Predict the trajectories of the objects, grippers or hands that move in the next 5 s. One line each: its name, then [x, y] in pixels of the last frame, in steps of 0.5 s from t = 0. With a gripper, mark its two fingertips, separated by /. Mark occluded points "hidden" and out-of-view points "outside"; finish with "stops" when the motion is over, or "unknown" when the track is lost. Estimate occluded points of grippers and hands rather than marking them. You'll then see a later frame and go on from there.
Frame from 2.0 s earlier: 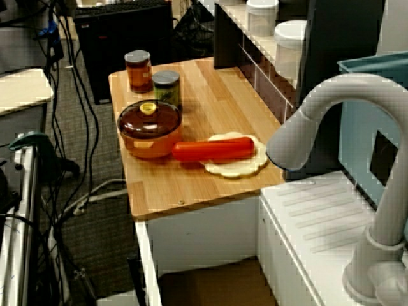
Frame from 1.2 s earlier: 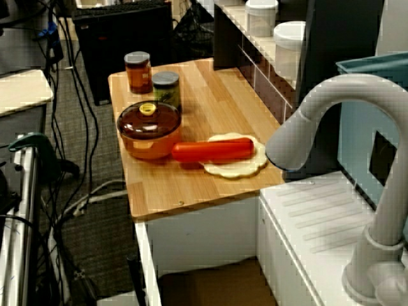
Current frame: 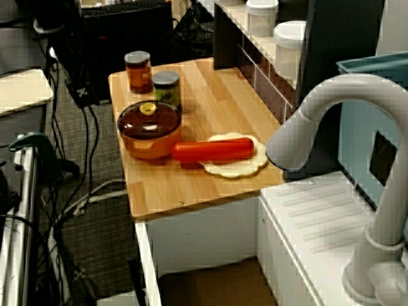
orange pot: [150, 131] [150, 131] [150, 131] [150, 131] [150, 131] [150, 131] [150, 131] [170, 127] [188, 124] [201, 122] [204, 121]
dark transparent lid with yellow knob: [150, 119] [150, 119] [150, 119] [150, 119] [150, 119] [150, 119] [150, 119] [170, 115] [188, 112] [201, 110] [207, 108]
red toy sausage: [214, 150] [214, 150] [214, 150] [214, 150] [214, 150] [214, 150] [214, 150] [214, 150] [217, 151] [223, 152] [224, 152]
cream scalloped plate: [233, 155] [233, 155] [233, 155] [233, 155] [233, 155] [233, 155] [233, 155] [234, 155] [236, 157] [240, 161] [241, 161]
black robot gripper: [86, 106]/[77, 93] [81, 125]/[73, 113] [82, 142]/[74, 129] [84, 149]/[76, 136] [85, 146]/[78, 136] [92, 140]/[87, 132] [110, 138]/[105, 131] [130, 130]/[126, 124] [149, 126]/[145, 119] [163, 126]/[160, 120] [173, 120]/[171, 113]

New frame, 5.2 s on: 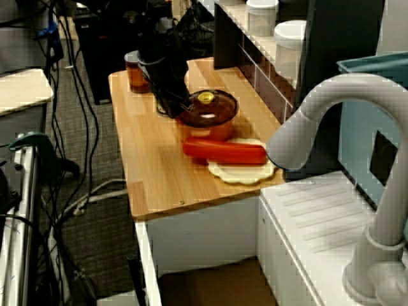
black robot gripper: [177, 117]/[175, 110] [165, 110]/[163, 104] [149, 102]/[137, 87] [150, 96]/[135, 77] [168, 89]/[153, 70] [190, 83]/[178, 65] [203, 89]/[192, 71] [202, 98]/[192, 79] [205, 105]/[196, 86] [207, 108]/[200, 93] [205, 108]/[201, 98]

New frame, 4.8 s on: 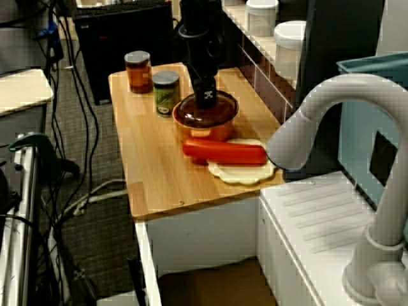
dark transparent lid with yellow knob: [208, 108] [203, 106] [195, 90] [185, 64] [181, 37] [177, 31] [179, 33] [181, 34] [187, 33] [188, 40] [187, 72]
black robot gripper: [207, 108]/[202, 96] [202, 104]/[199, 97] [193, 87]/[191, 80] [184, 60]/[182, 53] [180, 33]/[178, 27] [178, 27]/[175, 21] [179, 29]/[177, 23] [182, 29]/[179, 24] [187, 29]/[185, 24] [189, 36]/[186, 30] [190, 42]/[177, 32]

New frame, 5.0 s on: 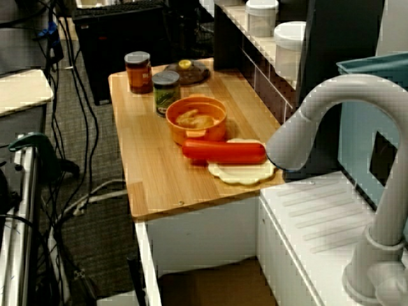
black robot gripper: [190, 42]/[177, 32] [186, 40]/[173, 29] [177, 42]/[164, 30] [166, 44]/[153, 30] [153, 43]/[140, 29] [145, 42]/[133, 29] [138, 43]/[126, 29] [131, 42]/[120, 28] [126, 47]/[117, 33] [124, 51]/[116, 38] [122, 53]/[116, 42]

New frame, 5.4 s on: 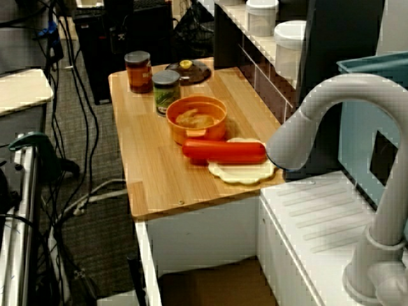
red-orange can: [139, 72] [139, 72] [139, 72] [139, 72] [140, 74] [141, 77] [142, 82] [142, 85] [143, 89] [141, 93] [140, 95]
black robot gripper: [120, 54]/[116, 45] [118, 49]/[117, 44] [120, 51]/[119, 46] [127, 55]/[126, 50] [134, 59]/[133, 53] [137, 62]/[135, 57] [136, 66]/[135, 61] [135, 68]/[134, 62] [135, 69]/[133, 63] [132, 75]/[131, 69] [131, 75]/[130, 69]

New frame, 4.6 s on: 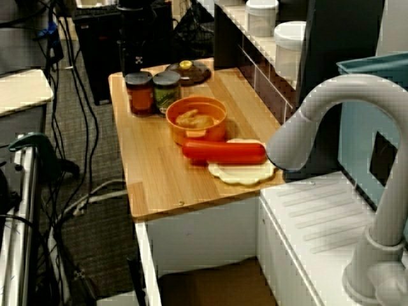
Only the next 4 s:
red-orange can: [140, 94] [139, 95] [139, 98] [141, 101] [142, 102] stops
black robot gripper: [132, 76]/[131, 70] [131, 75]/[130, 69] [127, 79]/[126, 73] [123, 83]/[122, 77] [120, 88]/[119, 82] [120, 91]/[118, 85] [119, 92]/[118, 86] [114, 82]/[113, 76] [110, 82]/[108, 76]

